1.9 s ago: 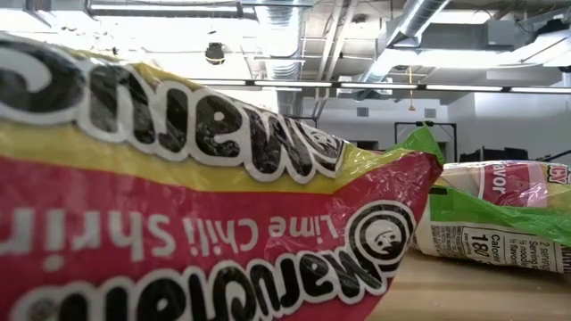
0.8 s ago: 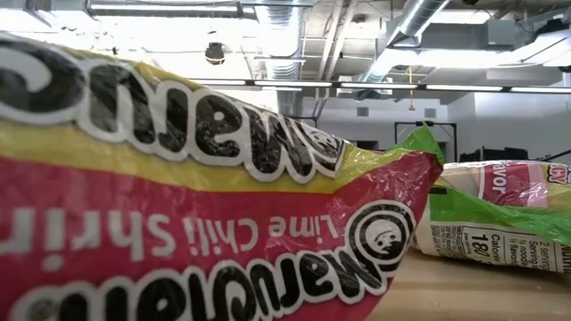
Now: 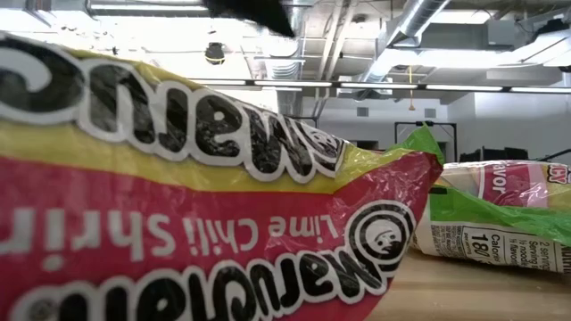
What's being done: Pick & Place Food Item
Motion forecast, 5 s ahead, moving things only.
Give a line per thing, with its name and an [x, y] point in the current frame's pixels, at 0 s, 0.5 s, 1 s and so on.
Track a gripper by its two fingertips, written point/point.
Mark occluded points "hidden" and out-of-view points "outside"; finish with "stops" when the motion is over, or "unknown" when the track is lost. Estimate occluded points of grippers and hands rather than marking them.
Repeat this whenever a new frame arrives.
green and orange flat packet: hidden hidden hidden hidden hidden hidden hidden hidden [278, 134] [236, 48] [227, 45]
robot's left gripper: [294, 56]/[291, 13] [245, 133]/[245, 132] [231, 167]/[231, 173] [215, 218]/[205, 234] [213, 224]/[203, 240] [221, 225]/[219, 237] [210, 253]/[205, 263] [198, 274]/[197, 276] [283, 137]/[284, 136] [295, 26]/[295, 25] [256, 40]/[256, 40]

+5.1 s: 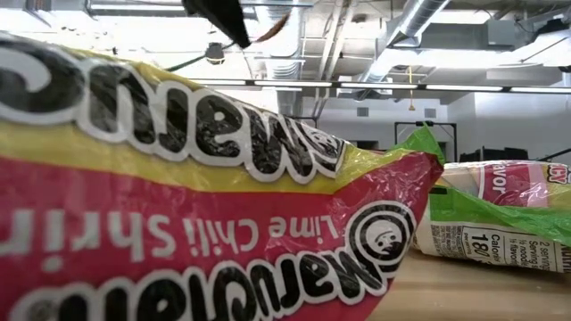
green and orange flat packet: [227, 48] [189, 105] hidden hidden hidden hidden hidden hidden hidden hidden hidden
robot's left gripper: [245, 53]/[245, 53] [200, 104]/[200, 104] [165, 132]/[165, 132] [159, 143]/[159, 143] [159, 143]/[159, 144] [161, 143]/[161, 143] [162, 145]/[162, 145] [160, 161]/[160, 161] [156, 161]/[156, 161] [176, 133]/[176, 133] [205, 137]/[205, 137]

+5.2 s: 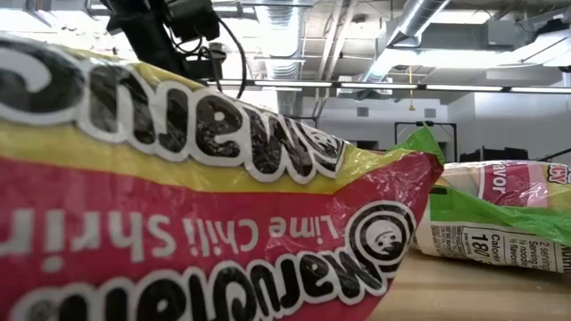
robot's left gripper: [208, 140]/[208, 140] [206, 160]/[206, 160] [203, 162]/[203, 162] [213, 145]/[213, 145] [233, 52]/[232, 48] outside outside [286, 42]/[295, 36] [279, 116]/[288, 119] [275, 128]/[282, 126] [269, 142]/[277, 138]

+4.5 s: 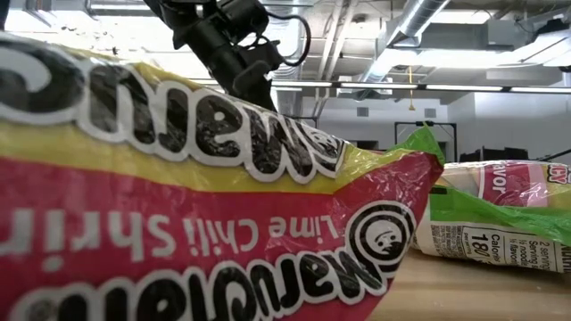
glass spice jar with white label: hidden hidden hidden hidden hidden [286, 82] [284, 24] [280, 4] hidden hidden hidden
robot's left gripper: [275, 128]/[282, 126] [269, 142]/[277, 138] [266, 155]/[274, 151] [263, 157]/[267, 155] [264, 150]/[268, 149] [280, 70]/[288, 58] [261, 28]/[262, 5] outside outside outside outside

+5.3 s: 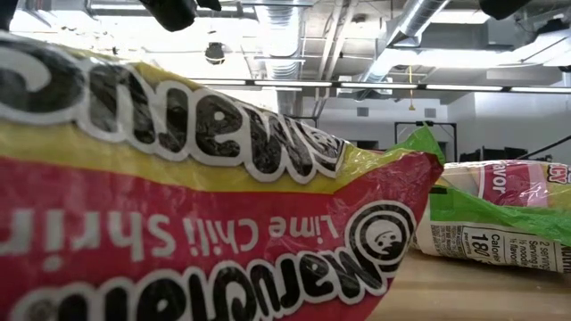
glass spice jar with white label: hidden hidden hidden hidden hidden hidden hidden hidden hidden [366, 14] [355, 37]
robot's right gripper: outside outside outside outside outside outside outside outside outside outside/[363, 9] [356, 37]/[343, 55]

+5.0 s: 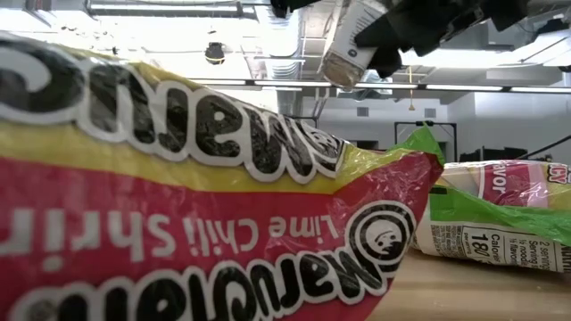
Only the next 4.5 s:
glass spice jar with white label: [354, 38] [347, 23] [347, 22] [352, 36] [357, 53] [363, 67] [373, 73] [351, 62] [346, 60] [345, 61]
robot's left gripper: outside outside [363, 3]/outside [364, 20]/outside [356, 43]/[372, 23] [366, 21]/outside [361, 18]/outside [353, 33]/[370, 6] [355, 31]/[366, 13] [355, 31]/[366, 14]
robot's right gripper: [355, 38]/[342, 55] [351, 11]/[337, 32] [350, 16]/[337, 36] [345, 69]/[335, 82] [352, 80]/[343, 92] [378, 59]/[362, 79] [375, 86]/[362, 100] [351, 66]/[338, 83] [350, 66]/[338, 82] [350, 61]/[334, 82]

